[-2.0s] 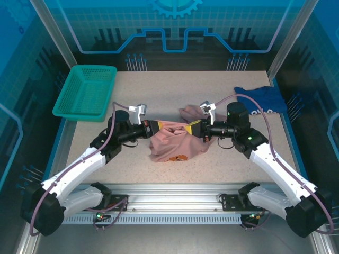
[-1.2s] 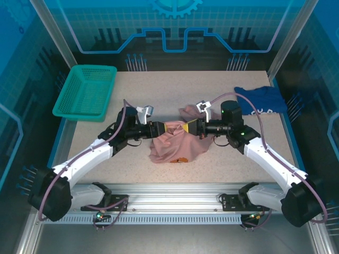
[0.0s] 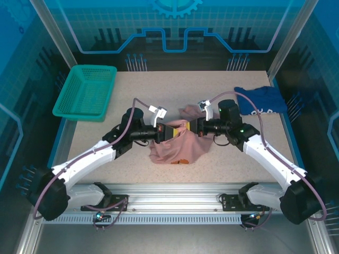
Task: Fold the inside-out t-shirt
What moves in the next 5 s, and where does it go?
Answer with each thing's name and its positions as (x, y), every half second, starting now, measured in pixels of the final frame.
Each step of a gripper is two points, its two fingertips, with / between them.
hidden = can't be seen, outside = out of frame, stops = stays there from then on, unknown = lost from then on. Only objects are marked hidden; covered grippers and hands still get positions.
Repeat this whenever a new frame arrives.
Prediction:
pink t-shirt: (184, 134) (185, 136) (188, 139) (190, 141) (191, 140) (189, 139) (188, 137) stops
robot's left gripper: (178, 132)/(178, 132) (186, 135)/(186, 135) (204, 156)/(206, 158) (187, 147)/(194, 152) (189, 157)/(197, 160) (188, 156)/(188, 156) (167, 140)/(167, 140) (169, 147)/(169, 147) stops
robot's right gripper: (187, 125)/(187, 125) (195, 127)/(200, 125) (208, 129)/(214, 129) (203, 157)/(211, 156) (204, 166)/(211, 166) (204, 160)/(204, 160) (190, 146)/(190, 146) (187, 152)/(191, 151) (182, 156)/(187, 152) (183, 157)/(189, 152) (184, 151)/(184, 151)

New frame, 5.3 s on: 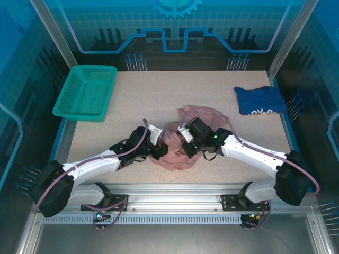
robot's left gripper: (167, 147)/(169, 148) (164, 151)/(164, 151) (168, 143)/(174, 144) (175, 142)/(175, 142) (156, 157)/(158, 158) (160, 153)/(168, 157) (174, 152)/(178, 154) (174, 136)/(174, 136) (161, 134)/(169, 136) (171, 144)/(175, 146) (169, 152)/(174, 155)
robot's right gripper: (185, 147)/(185, 147) (192, 140)/(192, 140) (195, 145)/(195, 145) (196, 144)/(196, 144) (199, 147)/(199, 147) (195, 147)/(195, 147) (194, 147)/(194, 147) (191, 143)/(191, 143) (184, 136)/(184, 136) (185, 134)/(185, 134) (184, 138)/(184, 138)

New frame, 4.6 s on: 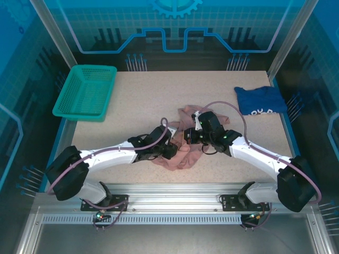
robot's left gripper: (171, 147)/(175, 149) (169, 149)/(175, 151) (172, 149)/(178, 151) (174, 147)/(175, 148) (163, 144)/(164, 145) (163, 141)/(164, 142) (167, 147)/(171, 150) (173, 148)/(178, 152) (175, 149)/(175, 149) (166, 133)/(166, 133) (162, 131)/(162, 131)
robot's right gripper: (185, 134)/(185, 134) (184, 138)/(184, 138) (185, 139)/(185, 139) (186, 140)/(186, 140) (190, 135)/(190, 135) (192, 130)/(192, 130) (193, 131)/(193, 131) (192, 131)/(192, 131) (192, 132)/(192, 132) (198, 126)/(198, 126) (199, 123)/(199, 123)

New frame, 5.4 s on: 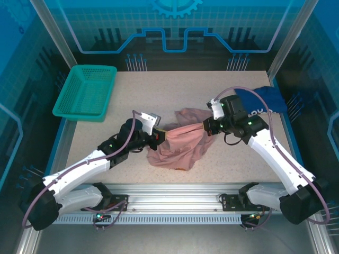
pink t-shirt: (183, 139) (183, 139) (183, 139) (183, 139) (183, 139) (184, 139) (183, 139) (182, 139) (181, 139) (175, 130) (163, 127)
robot's left gripper: (166, 133)/(166, 133) (168, 139)/(168, 139) (164, 137)/(171, 139) (169, 139)/(176, 141) (172, 132)/(172, 132) (174, 139)/(174, 139) (171, 138)/(171, 138) (150, 125)/(150, 125) (137, 120)/(137, 120) (121, 107)/(121, 107) (98, 82)/(98, 82)
robot's right gripper: (205, 124)/(205, 124) (202, 130)/(202, 130) (200, 133)/(200, 133) (200, 132)/(200, 132) (205, 127)/(205, 127) (207, 123)/(207, 123) (204, 132)/(204, 132) (197, 117)/(203, 117) (193, 121)/(201, 120) (204, 105)/(204, 105) (217, 110)/(217, 110)

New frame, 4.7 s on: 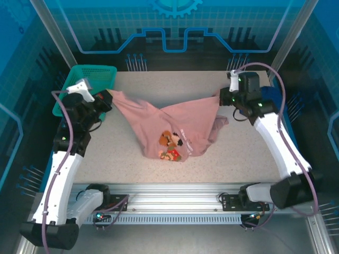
pink t-shirt: (172, 125) (156, 129) (161, 132) (162, 133) (162, 133) (162, 133) (162, 133) (162, 132) (164, 130) (162, 119) (158, 102)
robot's left gripper: (109, 91)/(109, 91) (101, 85)/(101, 85) (108, 95)/(108, 95) (109, 95)/(109, 95) (109, 95)/(109, 95) (109, 95)/(109, 95) (110, 95)/(110, 95) (110, 95)/(110, 95) (109, 95)/(109, 95) (96, 82)/(96, 82) (66, 41)/(66, 41)
robot's right gripper: (222, 93)/(222, 93) (206, 117)/(206, 117) (200, 116)/(206, 115) (205, 121)/(211, 121) (203, 120)/(206, 121) (205, 122)/(208, 122) (204, 121)/(207, 121) (204, 121)/(206, 121) (209, 113)/(209, 113) (223, 94)/(223, 94) (241, 61)/(241, 61)

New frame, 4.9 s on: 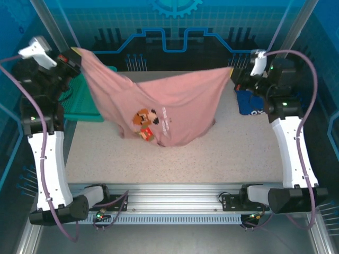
pink t-shirt: (158, 104) (158, 94) (158, 120) (171, 126) (166, 128) stops
robot's left gripper: (76, 50)/(76, 50) (36, 44)/(36, 44) (35, 7)/(35, 7) (129, 58)/(133, 57) (133, 78)/(142, 73) (170, 135)/(180, 136) (204, 146)/(210, 156) (210, 155)/(214, 165) (212, 156)/(212, 156) (206, 149)/(206, 149) (206, 148)/(206, 148)
robot's right gripper: (232, 71)/(232, 71) (279, 71)/(279, 71) (290, 66)/(290, 66) (231, 70)/(233, 71) (223, 104)/(231, 105) (222, 144)/(231, 146) (218, 132)/(225, 135) (222, 136)/(230, 139) (224, 139)/(231, 142) (220, 144)/(228, 147) (212, 155)/(219, 157)

